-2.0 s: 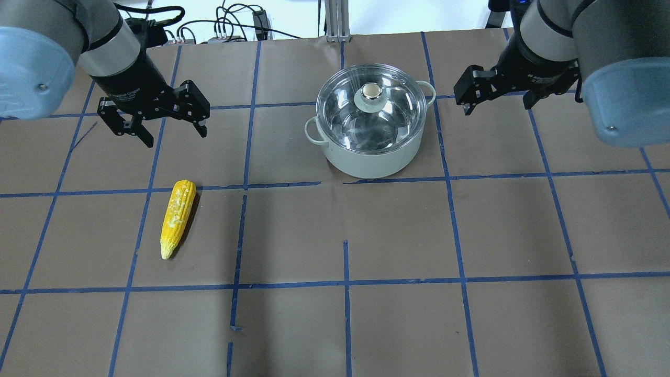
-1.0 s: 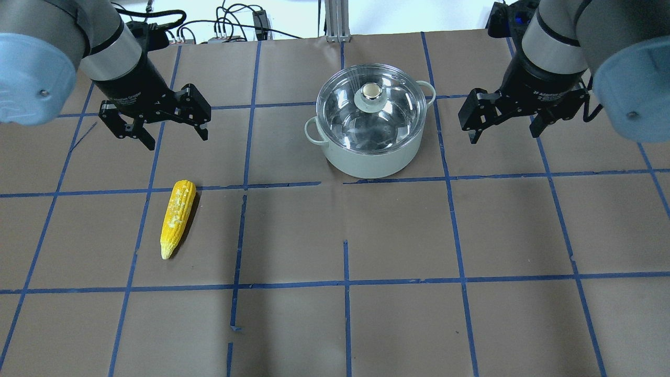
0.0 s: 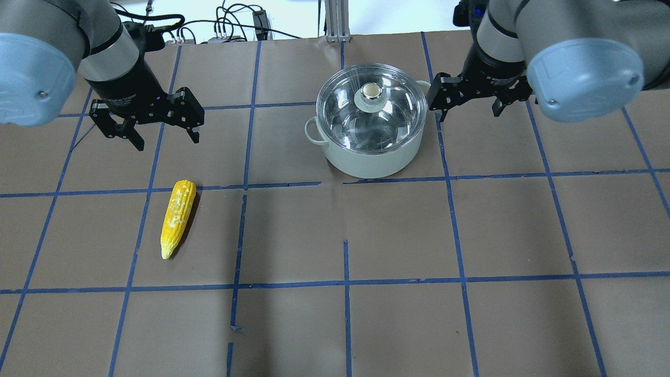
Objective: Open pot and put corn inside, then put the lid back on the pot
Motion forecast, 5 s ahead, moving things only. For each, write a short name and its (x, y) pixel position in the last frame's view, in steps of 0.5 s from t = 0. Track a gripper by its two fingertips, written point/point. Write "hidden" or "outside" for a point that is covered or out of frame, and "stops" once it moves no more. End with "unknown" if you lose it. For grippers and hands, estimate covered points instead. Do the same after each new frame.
glass pot lid: (372, 107) (372, 107) (372, 107) (372, 107) (372, 107) (372, 107) (372, 107) (372, 107) (372, 107) (373, 100) (376, 87)
robot's left gripper: (146, 145)/(196, 138) (153, 143)/(202, 134) (152, 144)/(201, 135) (153, 144)/(202, 134) (151, 144)/(200, 134) (147, 153)/(193, 146) (160, 172)/(200, 171) (144, 174)/(182, 179) (153, 185)/(188, 190) (161, 198)/(195, 203) (166, 198)/(199, 203)
robot's right gripper: (437, 118)/(486, 113) (401, 97)/(446, 93) (380, 90)/(419, 82) (375, 89)/(415, 89) (371, 90)/(411, 93) (362, 90)/(402, 93) (357, 92)/(396, 95) (355, 95)/(392, 97) (357, 98)/(389, 99) (361, 100)/(383, 101) (363, 85)/(386, 85)

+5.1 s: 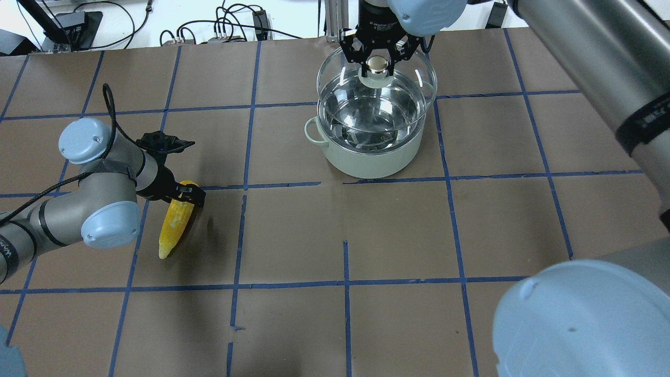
yellow corn cob: (178, 218) (178, 214) (156, 197) (146, 176) (187, 155) (254, 138) (309, 125) (344, 105) (355, 97) (368, 108) (376, 116)
glass pot lid: (377, 84) (427, 55) (472, 57) (478, 88) (478, 120) (478, 141) (479, 145) (473, 131) (471, 133) (473, 149) (469, 149)
robot's left gripper: (169, 198)/(200, 202) (179, 194)/(192, 196) (160, 175)/(168, 175) (148, 146)/(156, 146) (199, 123)/(206, 121) (245, 115)/(252, 112) (295, 105)/(301, 101) (331, 85)/(337, 80) (339, 80)/(345, 75) (331, 90)/(361, 64) (298, 81)/(338, 64)
robot's right gripper: (366, 75)/(390, 75) (417, 42)/(444, 36) (459, 44)/(488, 37) (467, 87)/(497, 82) (467, 115)/(496, 110) (466, 129)/(495, 125) (468, 133)/(497, 129) (462, 123)/(491, 119) (461, 133)/(490, 128) (463, 143)/(491, 139) (459, 143)/(488, 139)

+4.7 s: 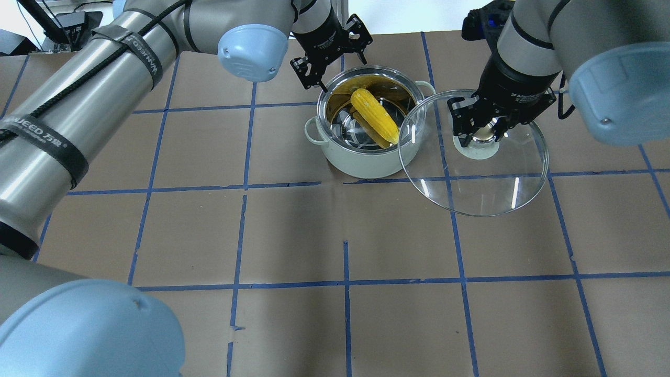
glass pot lid: (473, 151) (467, 148) (423, 132) (378, 114) (372, 103) stops
robot's left gripper: (324, 88)/(359, 63) (272, 78)/(314, 65) (189, 102)/(232, 92) (142, 138)/(188, 133) (138, 143)/(184, 139) (140, 135)/(188, 129) (167, 132)/(217, 125) (168, 133)/(217, 126) (164, 136)/(213, 129) stops
robot's right gripper: (463, 143)/(491, 139) (456, 141)/(484, 137) (413, 118)/(439, 115) (365, 105)/(389, 102) (361, 96)/(383, 93) (359, 94)/(381, 92) (356, 98)/(378, 96) stops

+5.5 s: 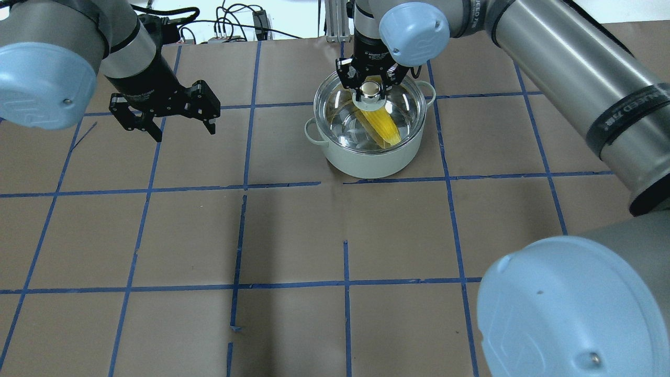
robot's right gripper: (359, 100)/(381, 99) (359, 101)/(381, 100) (356, 101)/(384, 99) (351, 99)/(387, 96) (333, 88)/(371, 87) (313, 91)/(352, 91) (304, 95)/(342, 96) (301, 98)/(338, 99) (307, 98)/(344, 99) (314, 99)/(350, 98) (323, 99)/(358, 95)

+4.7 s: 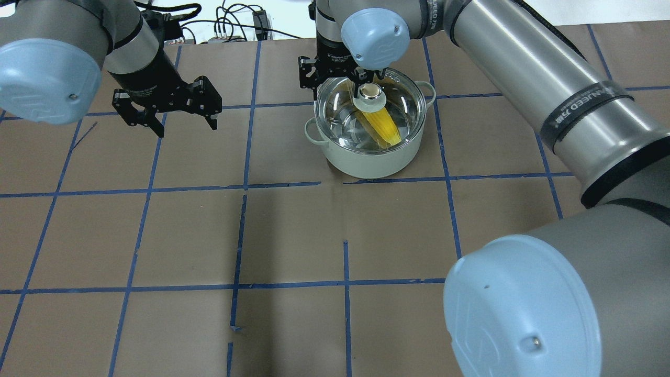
robot's right gripper: (317, 99)/(353, 97) (324, 99)/(360, 94) (320, 96)/(356, 92) (306, 82)/(344, 79) (335, 58)/(377, 56) (386, 62)/(428, 59) (419, 76)/(464, 72) (429, 91)/(479, 87) (436, 134)/(487, 130) (437, 124)/(490, 119) (435, 119)/(488, 114)

